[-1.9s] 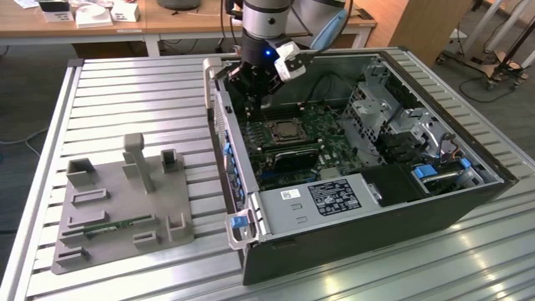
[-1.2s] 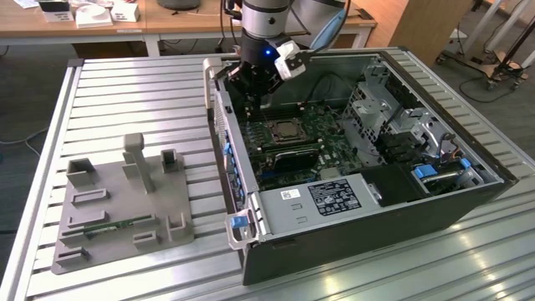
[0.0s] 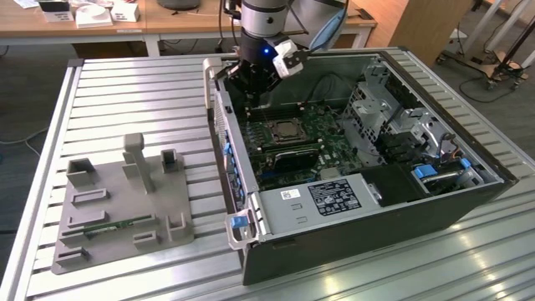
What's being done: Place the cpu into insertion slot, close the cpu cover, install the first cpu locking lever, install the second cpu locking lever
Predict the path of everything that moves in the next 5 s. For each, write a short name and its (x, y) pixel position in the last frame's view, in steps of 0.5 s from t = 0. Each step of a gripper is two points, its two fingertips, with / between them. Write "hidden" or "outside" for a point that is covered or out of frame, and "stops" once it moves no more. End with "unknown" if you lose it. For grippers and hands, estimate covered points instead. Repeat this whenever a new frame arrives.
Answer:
metal CPU locking lever: (262, 114) (264, 113) (267, 112) (269, 111) (275, 113) (279, 114) stops
gripper: (256, 104)/(256, 104) (260, 104)/(260, 104) (263, 103)/(263, 103) (267, 102)/(267, 102) (271, 102)/(271, 102) (272, 102)/(272, 102) (272, 102)/(272, 102) (272, 102)/(272, 102) (274, 102)/(274, 102) (275, 103)/(275, 103) (277, 105)/(277, 105)

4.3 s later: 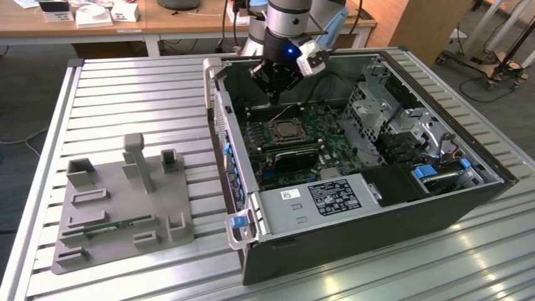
gripper: (275, 103)/(274, 103) (276, 104)/(276, 104) (279, 107)/(279, 107) (281, 109)/(281, 109) stops

